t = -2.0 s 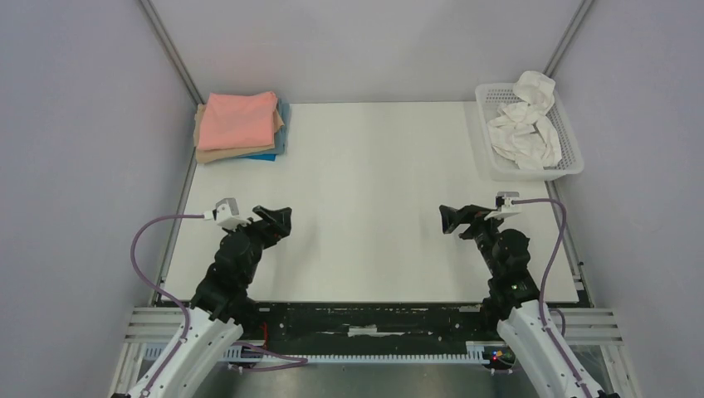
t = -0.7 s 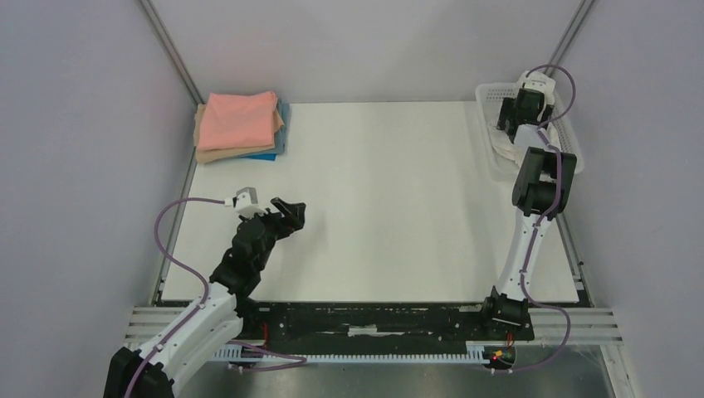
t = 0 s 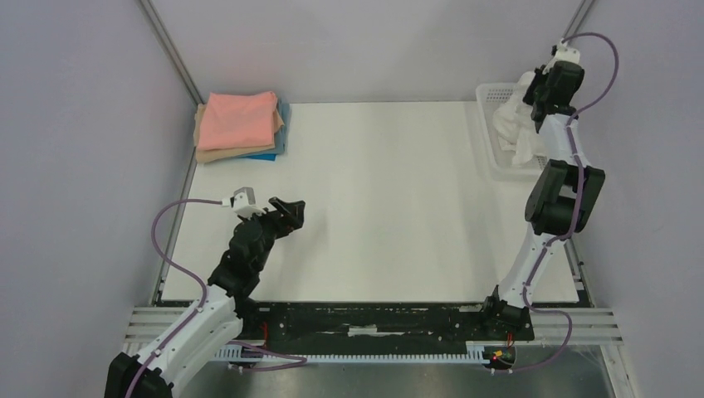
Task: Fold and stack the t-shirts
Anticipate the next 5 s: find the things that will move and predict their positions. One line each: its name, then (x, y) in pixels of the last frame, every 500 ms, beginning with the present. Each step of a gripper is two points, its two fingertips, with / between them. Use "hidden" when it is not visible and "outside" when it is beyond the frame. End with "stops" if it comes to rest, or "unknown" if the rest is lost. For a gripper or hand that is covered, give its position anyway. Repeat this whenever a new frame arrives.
white t-shirt: (523, 121) (473, 77) (352, 141) (347, 196) (350, 203) (352, 209) (352, 209) (352, 209) (350, 214) stops
robot's left gripper: (280, 209)/(301, 201) (280, 210)/(300, 203) (274, 218)/(294, 210) (270, 225)/(289, 214) (271, 241)/(292, 226) (267, 242)/(283, 228) (271, 236)/(275, 232) (273, 221)/(273, 221) (257, 191)/(257, 191) (249, 190)/(249, 190) (245, 193)/(245, 193)
robot's right gripper: (531, 89)/(532, 89) (456, 14)/(457, 13) (355, 41)/(356, 40) (414, 161)/(442, 160) (434, 201)/(464, 201) (435, 202)/(466, 202) (436, 202)/(467, 202) (433, 204)/(463, 203) (407, 190)/(436, 184) (400, 171)/(424, 168) (407, 198)/(431, 195)

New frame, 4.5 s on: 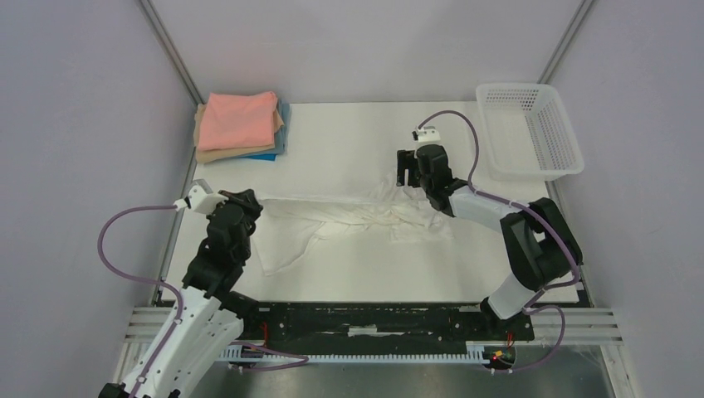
white t-shirt: (350, 215) (348, 215) (347, 215) (347, 216) (347, 216) (348, 215) (356, 202) (400, 164) (386, 213) (364, 238) (356, 246)
robot's left gripper: (249, 190)/(249, 190) (245, 193)/(245, 193) (237, 196)/(237, 196) (238, 197)/(238, 197) (238, 197)/(238, 197) (238, 198)/(238, 198) (225, 157)/(225, 157) (143, 148)/(143, 148) (159, 109)/(159, 109) (242, 164)/(259, 153) (264, 173)/(284, 160)
robot's right gripper: (400, 171)/(424, 168) (407, 198)/(431, 195) (432, 213)/(453, 213) (418, 218)/(438, 216) (425, 227)/(435, 226) (441, 210)/(441, 210) (464, 139)/(465, 139) (583, 98)/(585, 97) (545, 66)/(546, 66) (428, 147)/(450, 142) (405, 149)/(434, 141)

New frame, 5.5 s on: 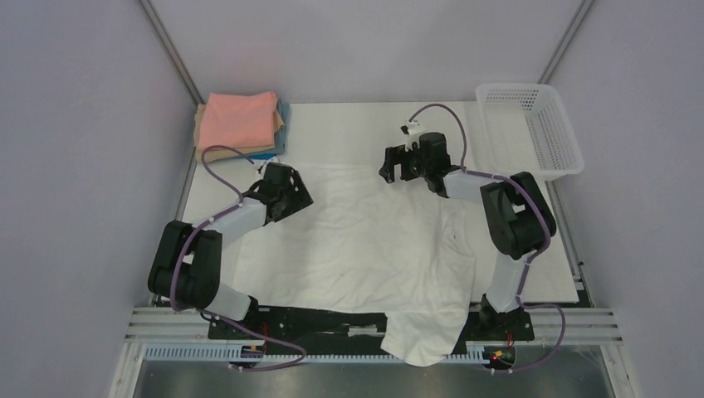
white t-shirt: (356, 246) (359, 242) (359, 242) (361, 237) (374, 217) (378, 209) stops
robot's left gripper: (289, 211)/(310, 200) (286, 213)/(307, 202) (286, 209)/(307, 198) (287, 207)/(308, 195) (298, 181)/(318, 170) (296, 186)/(318, 175) (256, 251)/(277, 234) (256, 264)/(268, 250) (268, 246)/(268, 246) stops
robot's right gripper: (381, 171)/(405, 164) (416, 133)/(442, 133) (411, 160)/(439, 156) (419, 202)/(447, 200) (426, 169)/(454, 172) (426, 171)/(455, 171) (439, 197)/(469, 199) (436, 198)/(465, 200) (437, 200)/(466, 202) (417, 222)/(447, 217) (414, 302)/(435, 284)

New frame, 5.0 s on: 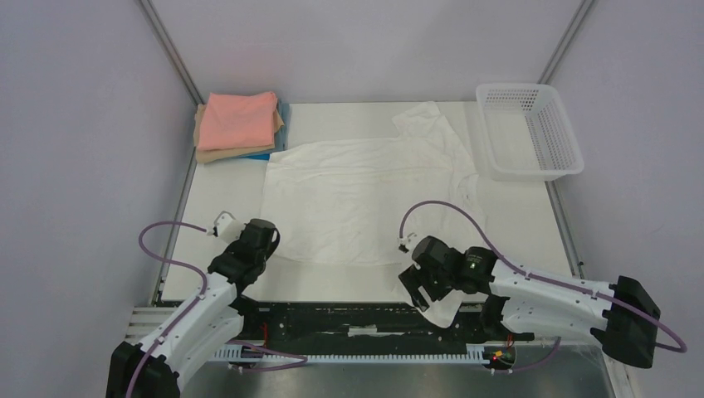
white t-shirt: (378, 209) (378, 210) (377, 211) (374, 207) (374, 200) (374, 193) (374, 188) (374, 187) (374, 186) (375, 194) (377, 210)
robot's left gripper: (265, 242)/(265, 242) (265, 243)/(265, 243) (260, 253)/(260, 253) (266, 254)/(266, 254) (269, 230)/(269, 230) (261, 213)/(261, 213) (261, 205)/(261, 205) (253, 199)/(266, 180) (289, 206)/(305, 190) (296, 221)/(312, 207) (287, 256)/(305, 241)
robot's right gripper: (414, 303)/(435, 285) (429, 320)/(438, 309) (435, 317)/(435, 317) (428, 282)/(428, 282) (434, 219)/(435, 219) (444, 191)/(445, 191) (441, 177)/(442, 177) (420, 161)/(451, 155) (402, 199)/(431, 194) (407, 223)/(434, 221) (416, 248)/(441, 247)

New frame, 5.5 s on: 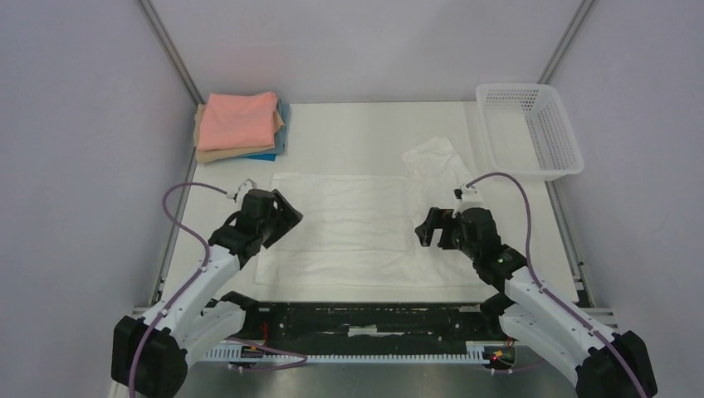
robot's left gripper: (280, 231)/(299, 216) (265, 176)/(284, 162) (274, 174)/(288, 167) (285, 176)/(285, 176) (282, 179)/(282, 179) (280, 174)/(280, 174) (279, 173)/(279, 173) (277, 173)/(277, 173) (276, 160)/(276, 160) (278, 174)/(278, 174) (273, 189)/(273, 189)
robot's right gripper: (416, 229)/(444, 228) (410, 203)/(439, 200) (413, 201)/(442, 198) (413, 198)/(443, 196) (415, 184)/(445, 183) (417, 143)/(446, 145) (418, 134)/(443, 134) (426, 140)/(432, 141) (430, 131)/(430, 131) (433, 154)/(434, 154) (443, 182)/(443, 182)

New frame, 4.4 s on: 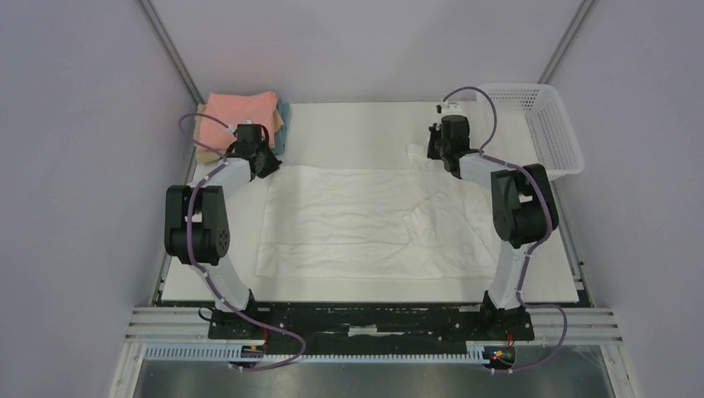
white t-shirt: (378, 221) (375, 227) (371, 233) (368, 237) (368, 237) (368, 237) (367, 218) (365, 200) (365, 193) stops
robot's left gripper: (278, 167)/(278, 167) (275, 185)/(275, 185) (269, 196)/(269, 196) (255, 217)/(261, 212) (254, 214)/(271, 197) (285, 222)/(303, 209) (302, 231)/(320, 219) (319, 254)/(337, 242) (338, 263)/(359, 256) (306, 263)/(333, 256) (300, 272)/(319, 266)
robot's right gripper: (431, 146)/(432, 146) (437, 176)/(438, 176) (451, 193)/(452, 193) (447, 239)/(453, 239) (434, 235)/(463, 232) (424, 239)/(452, 244) (414, 183)/(439, 193) (380, 129)/(399, 136) (365, 121)/(385, 125) (359, 137)/(385, 126) (373, 246)/(396, 229)

